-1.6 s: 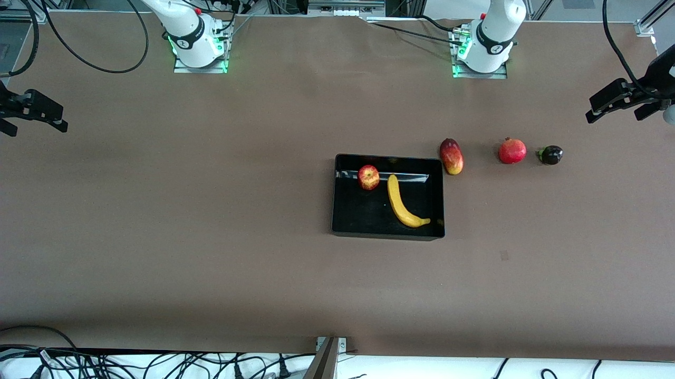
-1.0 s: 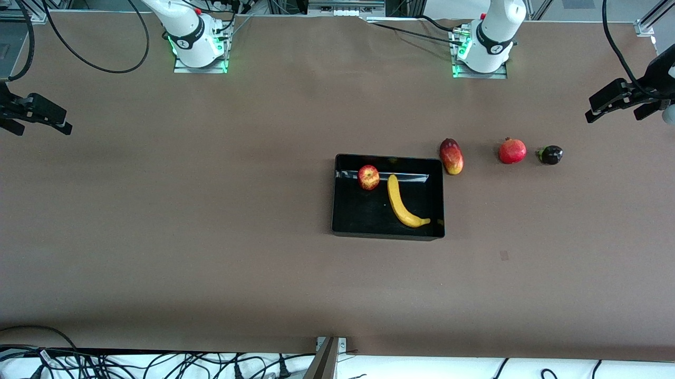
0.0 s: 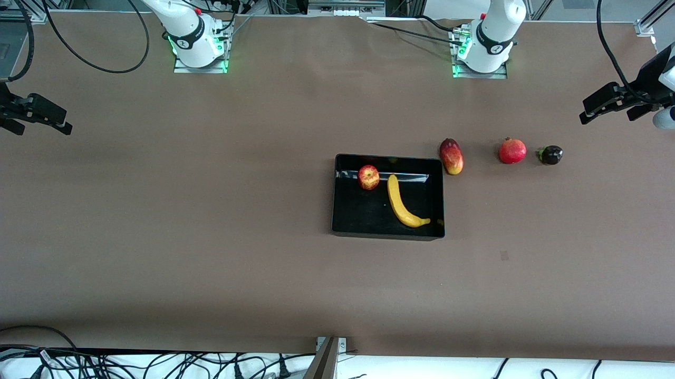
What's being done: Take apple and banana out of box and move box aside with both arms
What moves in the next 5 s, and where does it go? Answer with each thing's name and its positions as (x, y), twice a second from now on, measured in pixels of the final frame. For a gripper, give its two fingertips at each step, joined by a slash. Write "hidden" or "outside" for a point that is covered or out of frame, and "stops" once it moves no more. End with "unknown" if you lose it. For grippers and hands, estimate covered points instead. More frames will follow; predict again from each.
red-yellow apple: (368, 177) (368, 177) (368, 177) (368, 177) hidden hidden hidden hidden (490, 203) (507, 219) (514, 232)
robot's left gripper: (582, 120)/(626, 117) (573, 122)/(615, 118) (467, 170)/(501, 160) (401, 189)/(429, 177) (365, 182)/(392, 174) (354, 177)/(380, 171) (360, 179)/(378, 175) (366, 177)/(385, 172) (441, 191)/(462, 187) (505, 214)/(526, 213) (497, 231)/(517, 230)

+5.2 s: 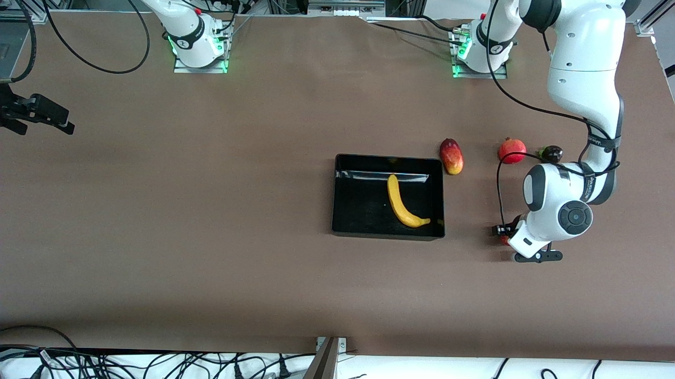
yellow banana: (403, 205) (403, 205) (403, 205) (403, 205) (403, 205) (403, 205) (403, 205) (417, 200) (455, 192) (493, 183) (537, 200)
robot's left gripper: (498, 232)/(518, 231) (497, 227)/(526, 225) (440, 205)/(470, 194) (405, 206)/(432, 194) (395, 209)/(419, 197) (390, 211)/(414, 199) (395, 211)/(407, 205) (395, 209)/(404, 205) (398, 199)/(408, 194) (463, 188)/(474, 184) (546, 203)/(558, 203)

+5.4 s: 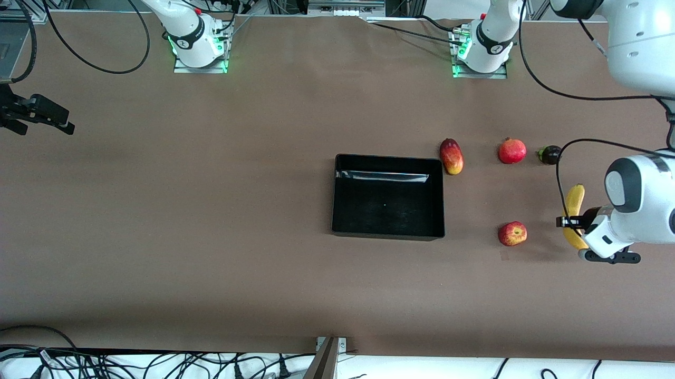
yellow banana: (576, 220) (563, 237) (556, 241) stops
black rectangular box: (388, 197) (388, 197) (388, 197) (388, 197) (388, 197) (388, 197) (388, 197) (388, 197) (385, 199) (358, 208) (287, 209)
robot's left gripper: (560, 223)/(572, 224) (550, 242)/(561, 242) (542, 246)/(553, 245) (536, 238)/(565, 237) (562, 188)/(598, 188) (578, 144)/(619, 146) (580, 127)/(622, 128) stops
robot's right gripper: (27, 131)/(71, 131) (27, 131)/(71, 131) (27, 131)/(71, 131) (27, 131)/(71, 131) (119, 142)/(156, 135) (215, 169)/(248, 167) (297, 181)/(328, 182) (321, 183)/(346, 184) (332, 190)/(334, 190) (311, 197)/(312, 198) (230, 198)/(232, 198)

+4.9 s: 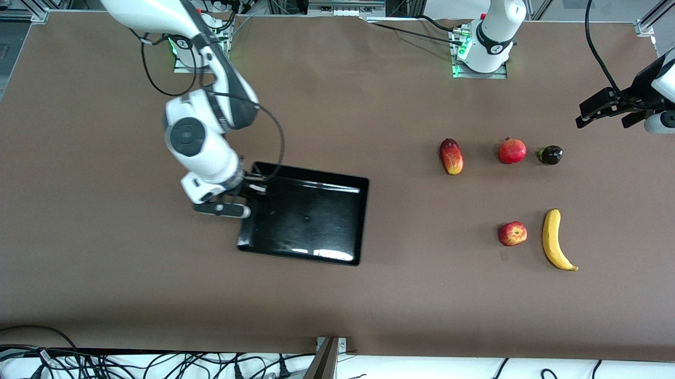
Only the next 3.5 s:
black rectangular box: (304, 214) (213, 187) (193, 178) stops
robot's right gripper: (248, 199)/(250, 199) (159, 181)/(160, 181) (140, 173)/(142, 173) (140, 168)/(149, 168) (96, 157)/(128, 155) (43, 148)/(84, 144) outside/(38, 135) (8, 131)/(53, 127)

